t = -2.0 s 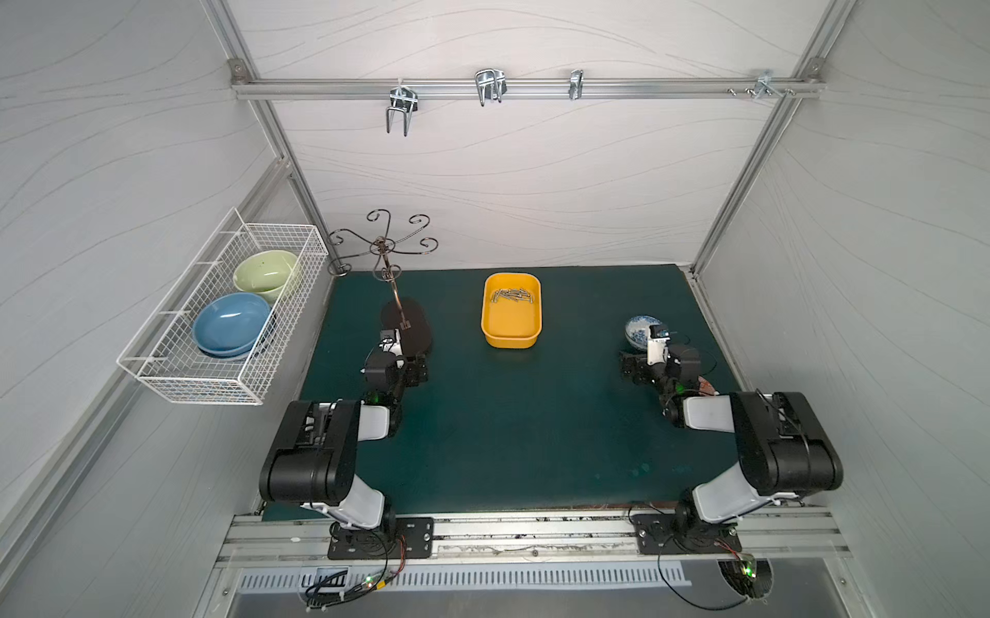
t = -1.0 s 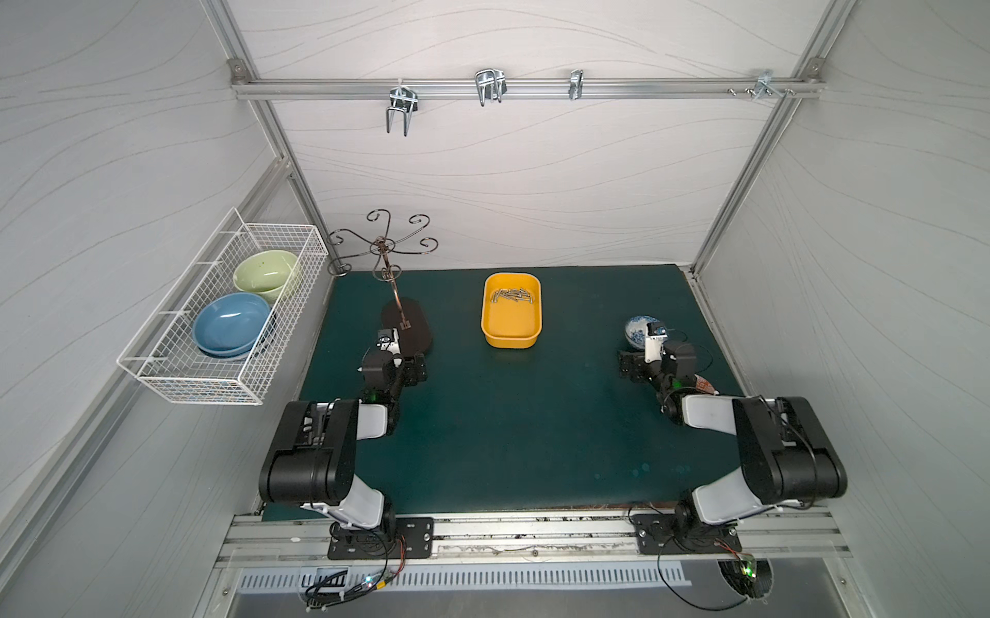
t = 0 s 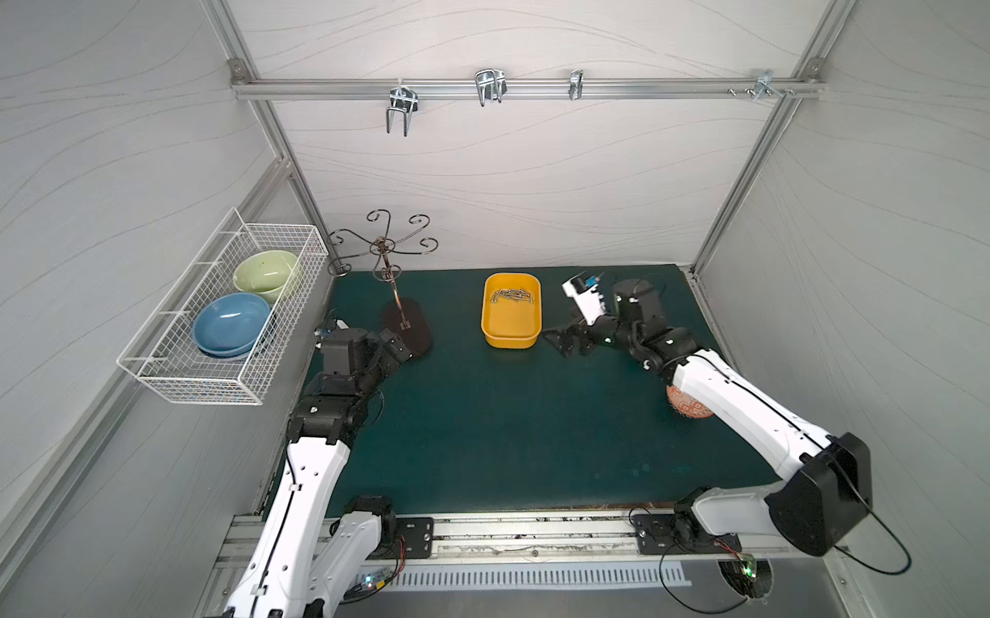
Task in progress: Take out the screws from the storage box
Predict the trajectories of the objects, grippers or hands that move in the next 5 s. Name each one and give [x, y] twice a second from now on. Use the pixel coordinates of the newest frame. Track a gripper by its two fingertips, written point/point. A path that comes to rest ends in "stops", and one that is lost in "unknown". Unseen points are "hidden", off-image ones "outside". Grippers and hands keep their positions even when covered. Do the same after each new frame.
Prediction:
yellow storage box: [512, 311] [512, 311] [512, 311] [512, 311] [516, 314] [518, 340] [518, 380] [519, 413] stops
silver screw: [501, 294] [501, 294] hidden hidden hidden hidden hidden hidden [507, 391] stops
silver screw: [509, 295] [509, 295] hidden hidden hidden hidden hidden hidden [517, 394] [517, 394] hidden
silver screw: [495, 297] [495, 297] hidden hidden hidden hidden hidden hidden [500, 394] stops
robot's left gripper: [365, 366]/[396, 337] [406, 397]/[424, 365] [407, 397]/[421, 366] [407, 399]/[421, 367] [407, 399]/[421, 366] [407, 399]/[421, 367] [405, 399]/[419, 366] [405, 399]/[418, 366] [405, 399]/[418, 367] [405, 400]/[419, 367] [411, 394]/[433, 364]
robot's right gripper: [543, 333]/[569, 312] [510, 367]/[525, 339] [504, 352]/[516, 327] [504, 352]/[511, 334] [509, 347]/[510, 344] [511, 354]/[511, 353] [508, 404]/[508, 403] [523, 463]/[523, 461] [523, 474]/[523, 472] [523, 487]/[523, 465] [492, 433]/[503, 402]

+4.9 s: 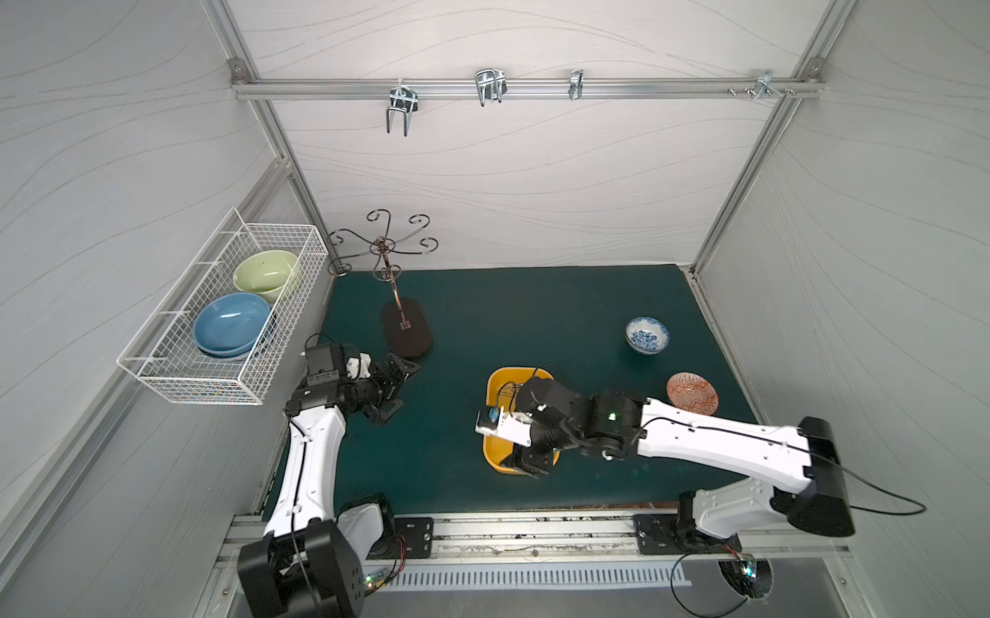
robot's left gripper: [404, 400]/[420, 367] [411, 400]/[441, 376] stops
robot's right gripper: [503, 463]/[508, 429] [513, 411]/[526, 393] [514, 411]/[524, 398] [514, 402]/[521, 395] [514, 409]/[519, 404] [515, 406]/[515, 406] [514, 402]/[514, 402] [510, 410]/[516, 403] [509, 414]/[515, 407] [510, 409]/[510, 409] [509, 400]/[509, 400]

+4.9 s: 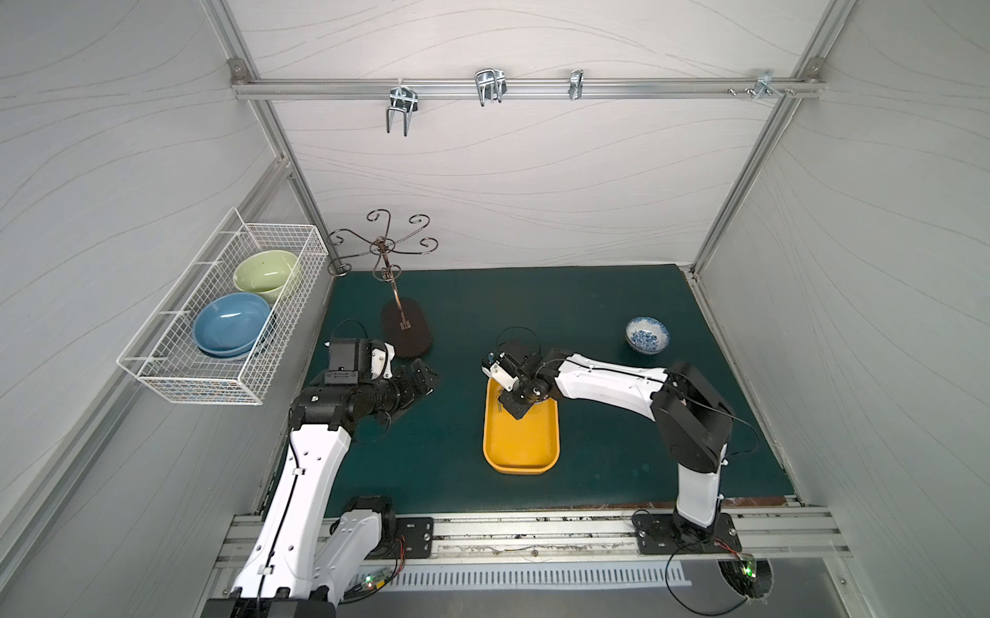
robot's left gripper: [412, 402]/[441, 377] [413, 402]/[441, 377] [413, 402]/[441, 377] [413, 402]/[441, 377] [413, 402]/[442, 377] [417, 402]/[449, 381] [435, 402]/[472, 394] [425, 410]/[463, 397] [412, 407]/[451, 390] stops
robot's right gripper: [509, 402]/[509, 402] [508, 406]/[514, 399] [503, 412]/[512, 402] [504, 405]/[508, 401] [505, 403]/[506, 403] [514, 397]/[514, 396] [557, 392]/[558, 392] [512, 418]/[525, 407] [502, 401]/[511, 397] stops

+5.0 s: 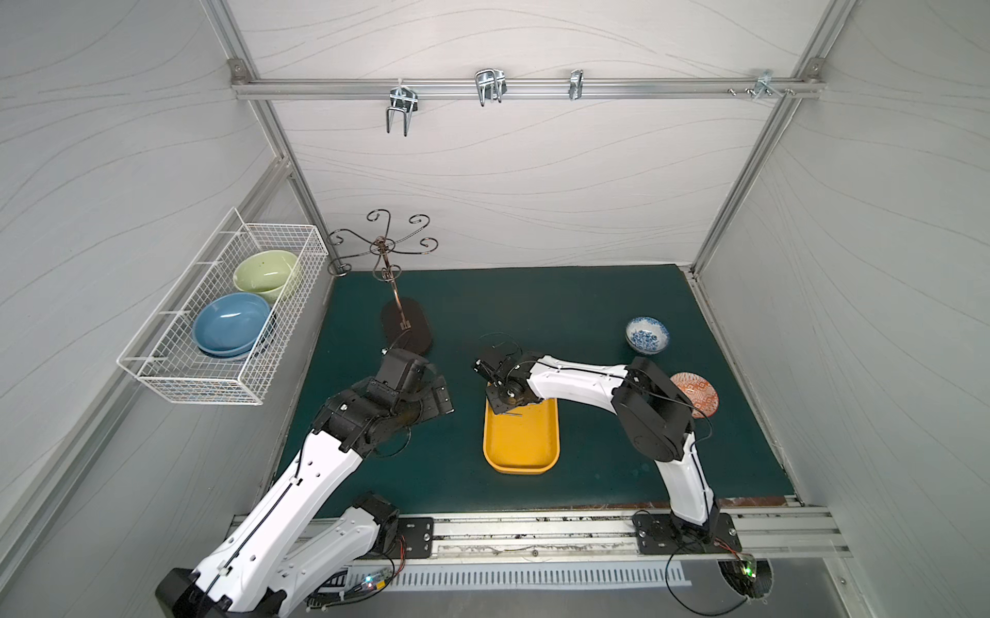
robot's left gripper: [408, 409]/[448, 393] [408, 409]/[448, 392] [410, 410]/[449, 393] [435, 415]/[473, 404] [471, 414]/[506, 415] [486, 403]/[525, 417] [507, 405]/[532, 424] [502, 407]/[524, 424] [504, 406]/[522, 420] stops
robot's right gripper: [500, 401]/[508, 397] [505, 397]/[506, 397] [511, 390]/[512, 390] [561, 379]/[562, 379] [589, 394]/[590, 394] [593, 398]/[594, 398] [587, 394]/[593, 393] [593, 385]/[605, 386] [589, 387]/[601, 387] stops

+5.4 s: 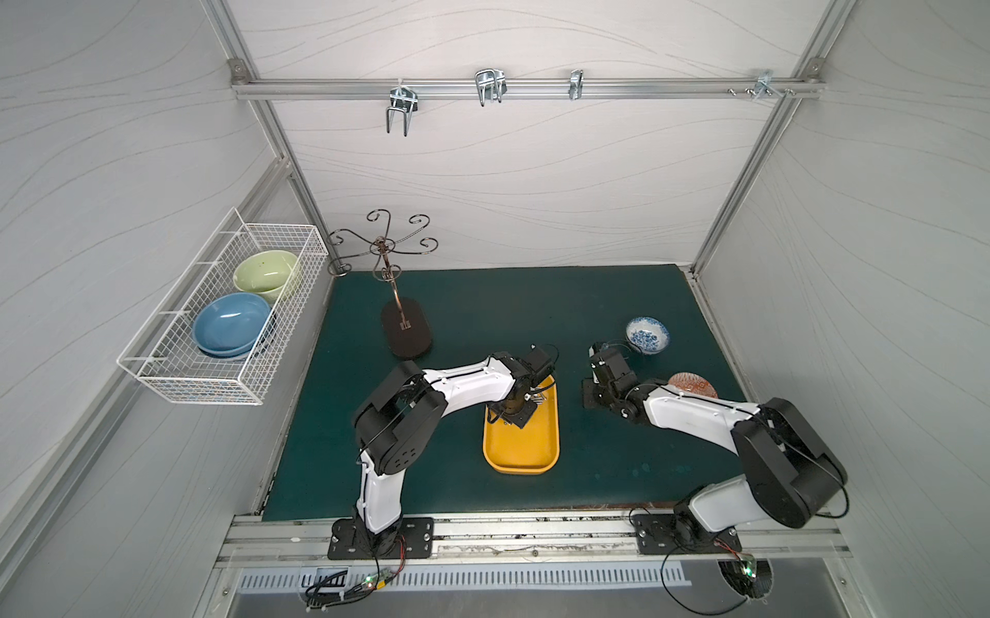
robot's left gripper: [512, 416]/[512, 416] [515, 409]/[515, 409] [485, 391]/[485, 391] [429, 408]/[429, 408] [422, 422]/[422, 422] [426, 427]/[426, 427] [423, 428]/[433, 422] [421, 425]/[434, 417] [421, 425]/[434, 417] [421, 425]/[434, 417] [423, 416]/[439, 405]
robot's right gripper: [583, 389]/[594, 388] [585, 385]/[596, 384] [565, 384]/[577, 382] [529, 402]/[542, 396] [505, 421]/[517, 413] [494, 415]/[506, 409] [493, 411]/[504, 405] [498, 403]/[502, 401] [500, 403]/[508, 399] [500, 398]/[501, 397] [513, 400]/[514, 399]

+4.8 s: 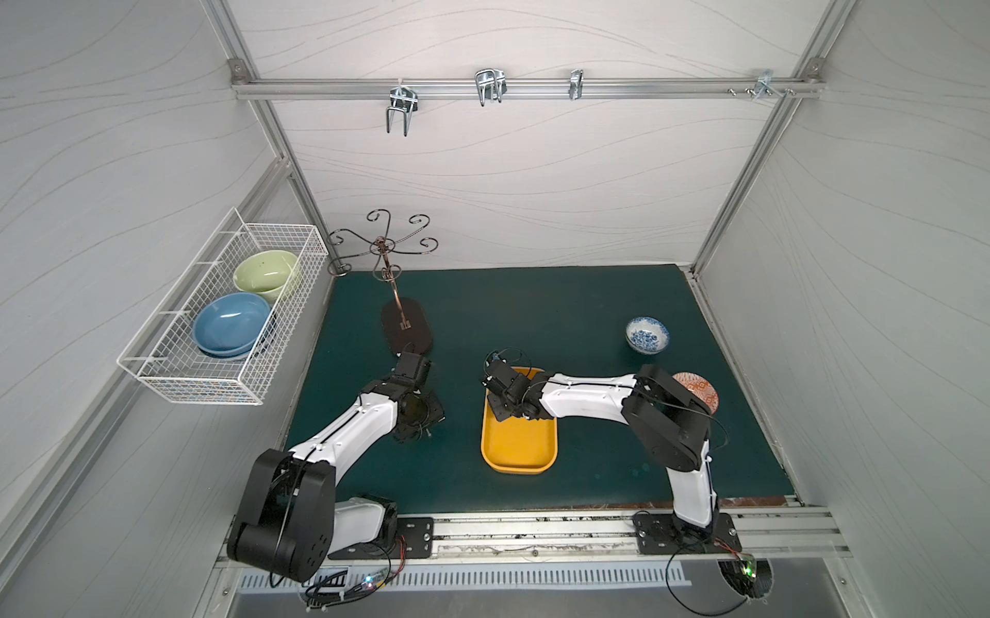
robot's left gripper: [424, 424]/[439, 414] [422, 412]/[441, 401] [444, 398]/[468, 392] [475, 394]/[507, 401] [498, 393]/[524, 411] [509, 407]/[526, 423] [525, 404]/[537, 419] [530, 408]/[540, 421] [533, 408]/[543, 420] [534, 403]/[544, 416] [534, 407]/[536, 408]
robot's right gripper: [503, 397]/[504, 397] [522, 397]/[523, 396] [569, 389]/[569, 388] [597, 396]/[598, 396] [596, 397]/[596, 397] [590, 393]/[593, 393] stops

